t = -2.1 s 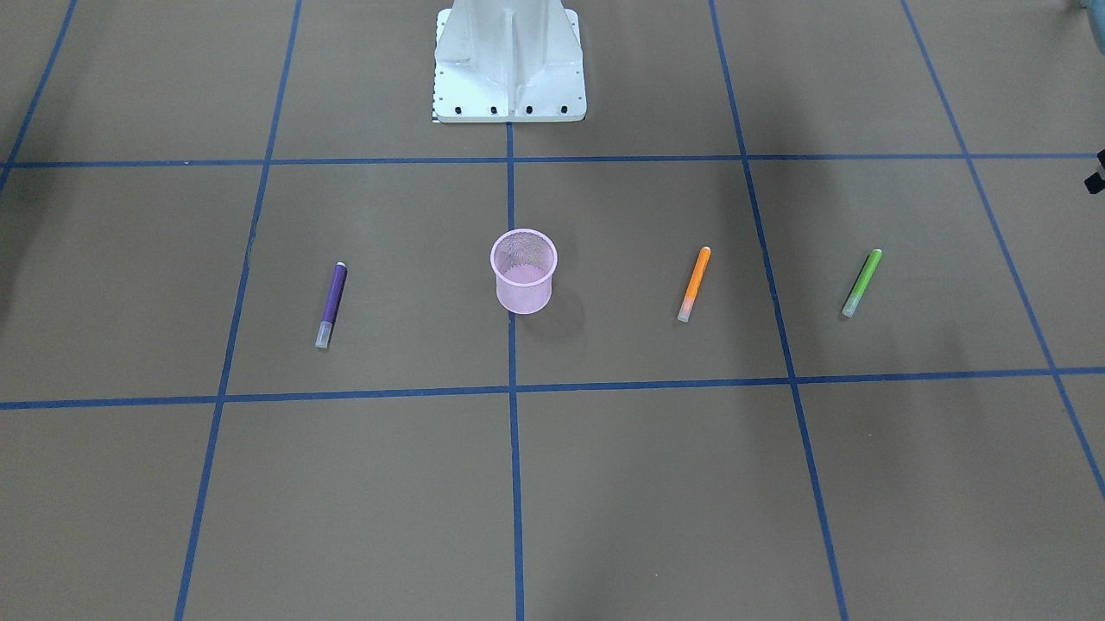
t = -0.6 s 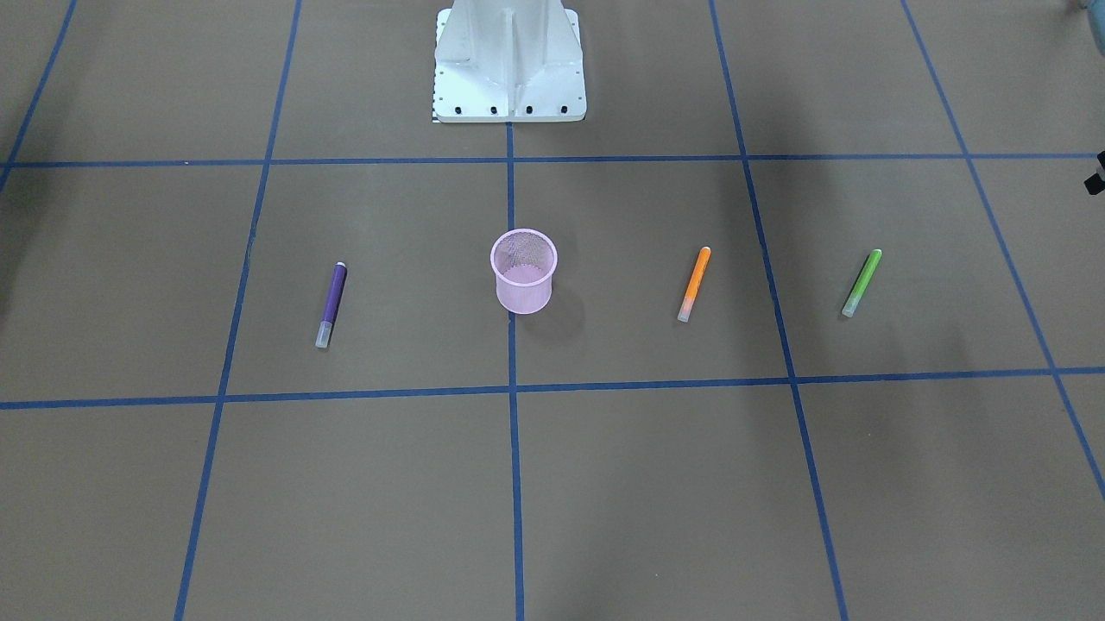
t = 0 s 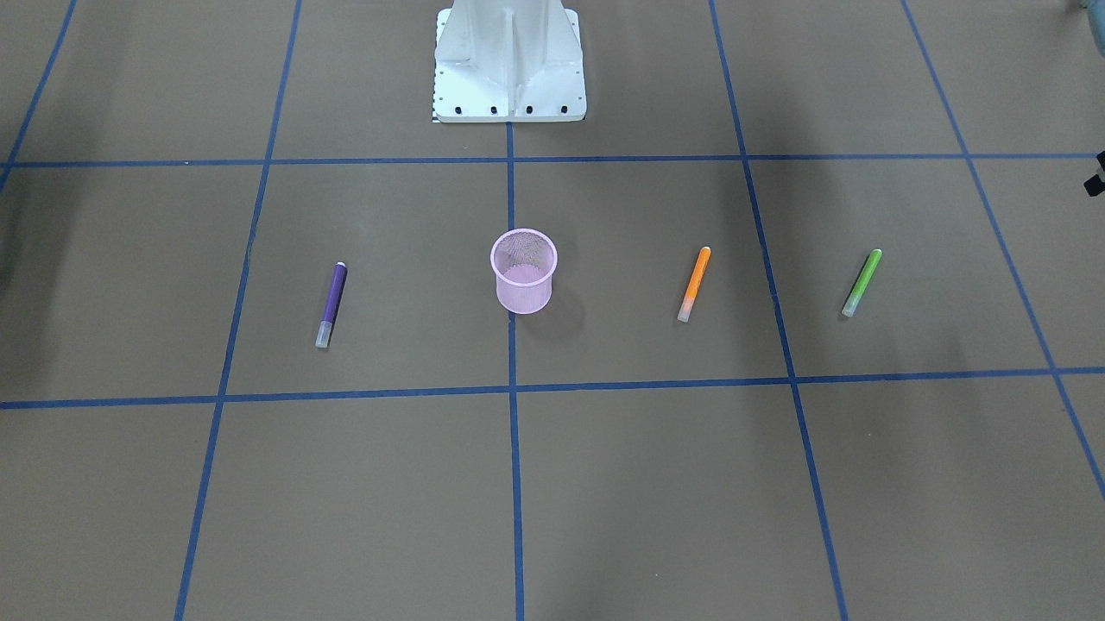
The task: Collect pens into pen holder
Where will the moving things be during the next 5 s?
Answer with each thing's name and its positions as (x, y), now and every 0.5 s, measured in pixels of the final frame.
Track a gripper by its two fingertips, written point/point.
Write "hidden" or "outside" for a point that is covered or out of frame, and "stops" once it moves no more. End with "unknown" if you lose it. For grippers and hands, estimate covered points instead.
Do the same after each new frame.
yellow highlighter pen: hidden hidden hidden (295, 276) (430, 244) (477, 253) (506, 261) (512, 265) (518, 270) stops
robot's left gripper: outside/(1090, 192) outside/(1069, 189) (1056, 214)/(1002, 194) (985, 239)/(932, 210) (971, 244)/(918, 213) (970, 244)/(917, 212) (970, 244)/(917, 212) (971, 244)/(917, 213) (979, 267)/(918, 239) (917, 278)/(860, 250) (869, 280)/(826, 255)
robot's right gripper: outside outside (119, 320)/(106, 319) (304, 282)/(292, 282) (438, 251)/(424, 251) (495, 263)/(482, 264) (512, 265)/(499, 266) (517, 263)/(504, 264) (534, 240)/(475, 249) (402, 238)/(334, 249) (301, 249)/(230, 261)

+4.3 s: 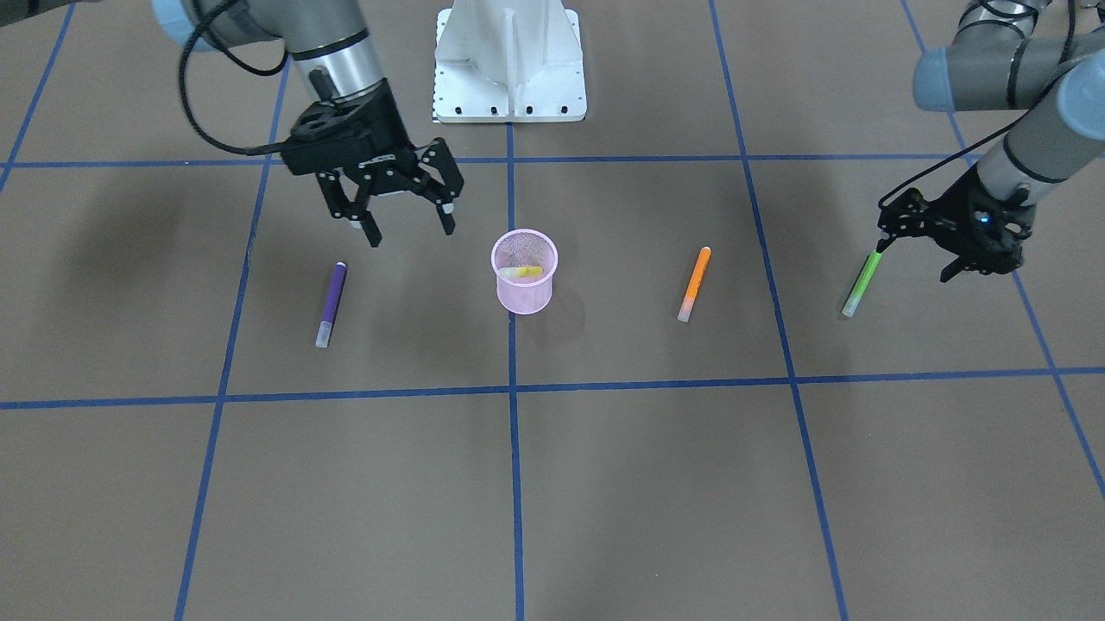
green highlighter pen: (862, 283) (862, 283) (862, 283) (862, 283) (862, 283) (862, 283) (842, 271) (794, 241) (703, 224) (597, 213) (537, 216)
robot's left gripper: (942, 277)/(882, 250) (877, 278)/(831, 254) (875, 284)/(832, 257) (883, 293)/(833, 262) (874, 306)/(827, 280) (859, 300)/(842, 291) (855, 297)/(845, 292) (807, 259)/(795, 254) (663, 220)/(651, 215) (562, 213)/(550, 207) (524, 219)/(512, 213)
robot's right gripper: (452, 233)/(384, 245) (319, 247)/(249, 258) (287, 253)/(217, 263) (285, 261)/(215, 271) (286, 265)/(216, 274) (287, 268)/(217, 278) (285, 269)/(216, 278) (263, 273)/(192, 282) (223, 284)/(150, 292) (201, 297)/(127, 303) (198, 298)/(124, 304)

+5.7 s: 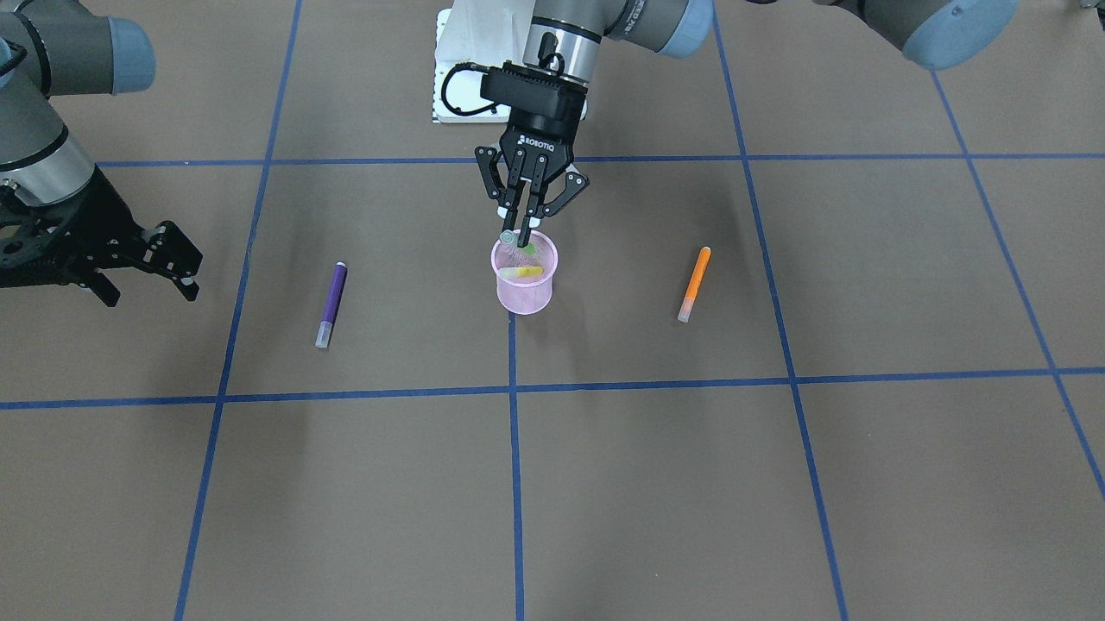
green highlighter pen: (520, 243) (519, 259) (518, 269) stops
purple highlighter pen: (331, 305) (331, 305) (331, 305) (331, 305) (331, 305) (338, 302) (347, 299) (356, 295) (418, 280) (479, 265) (512, 259)
robot's left gripper: (519, 245)/(507, 241) (524, 257)/(499, 249) (564, 227)/(495, 202) (650, 257)/(580, 237) (688, 280)/(617, 262) (688, 282)/(617, 263) (688, 280)/(617, 262) (696, 275)/(625, 256) (765, 279)/(698, 257) (808, 302)/(744, 276) (811, 307)/(747, 282)
robot's right gripper: (193, 296)/(120, 302) (192, 299)/(119, 304) (227, 304)/(158, 309) (315, 301)/(254, 303) (355, 323)/(297, 320) (354, 323)/(315, 319) (345, 315)/(335, 314) (357, 307)/(347, 306) (409, 306)/(399, 304) (492, 281)/(480, 280) (514, 260)/(502, 259)

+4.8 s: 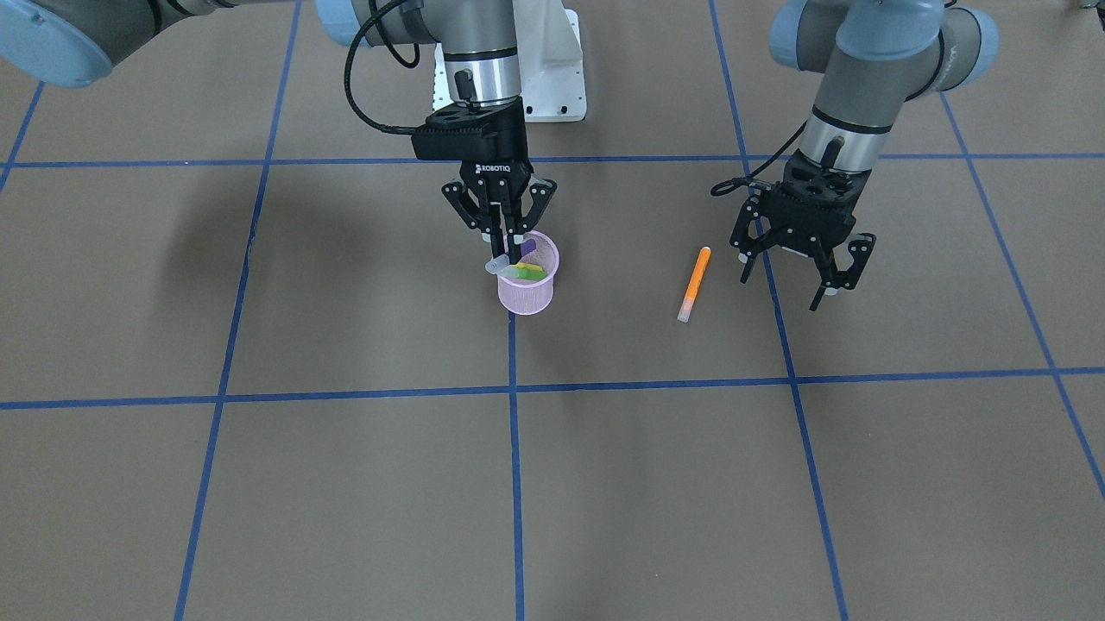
orange highlighter pen: (694, 285) (694, 285) (694, 285) (694, 285) (694, 285) (694, 285) (694, 285) (694, 285) (694, 285) (665, 267) (597, 246)
robot's left gripper: (810, 306)/(747, 281) (810, 307)/(746, 281) (801, 302)/(741, 274) (799, 286)/(736, 257) (759, 274)/(701, 250) (725, 287)/(674, 263) (720, 295)/(674, 272) (705, 301)/(670, 283) (692, 297)/(683, 293) (667, 278)/(657, 274) (603, 251)/(591, 247)
robot's right gripper: (512, 265)/(500, 264) (514, 262)/(502, 261) (527, 256)/(494, 255) (504, 238)/(447, 238) (401, 267)/(337, 262) (272, 289)/(201, 283) (238, 291)/(165, 285) stops

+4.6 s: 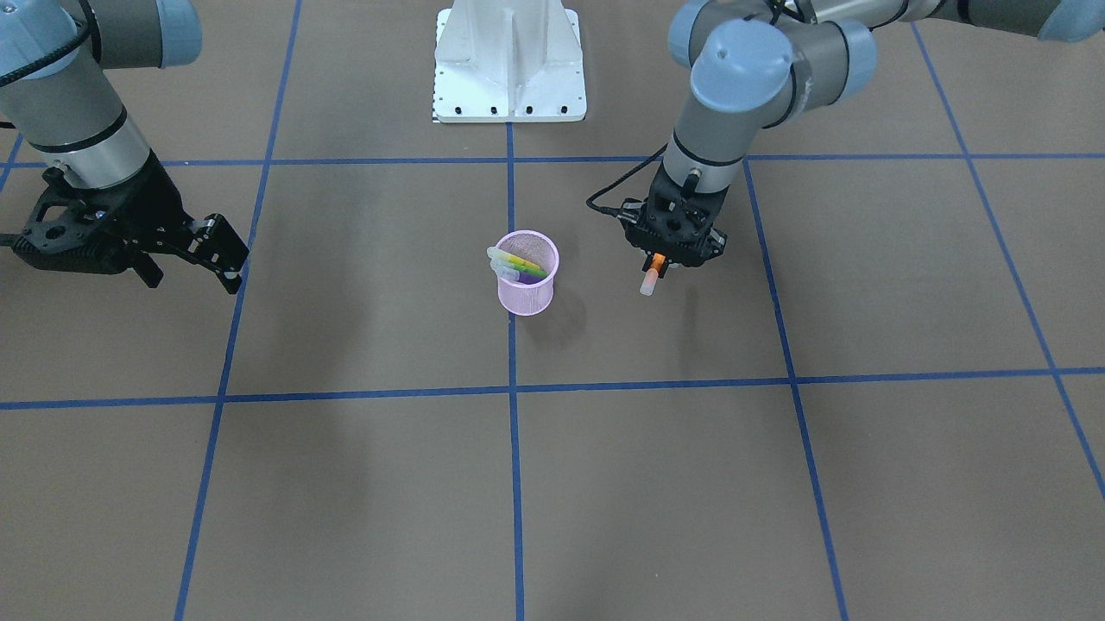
orange highlighter pen: (658, 262) (579, 241) (535, 239) (521, 249) (526, 259) (532, 270) stops
robot's left gripper: (659, 272)/(648, 268) (581, 246)/(570, 241) (528, 246)/(516, 242) (523, 255)/(511, 251) (526, 257)/(513, 253) (559, 254)/(495, 234) (696, 279)/(625, 259) (917, 280)/(842, 255) (1093, 270)/(1014, 242) outside/(1101, 264) outside
robot's right gripper: (235, 289)/(162, 283) (232, 290)/(159, 284) (229, 295)/(156, 289) (230, 300)/(157, 294) (229, 301)/(157, 295) (222, 303)/(149, 297) (144, 314)/(65, 312) outside outside outside outside

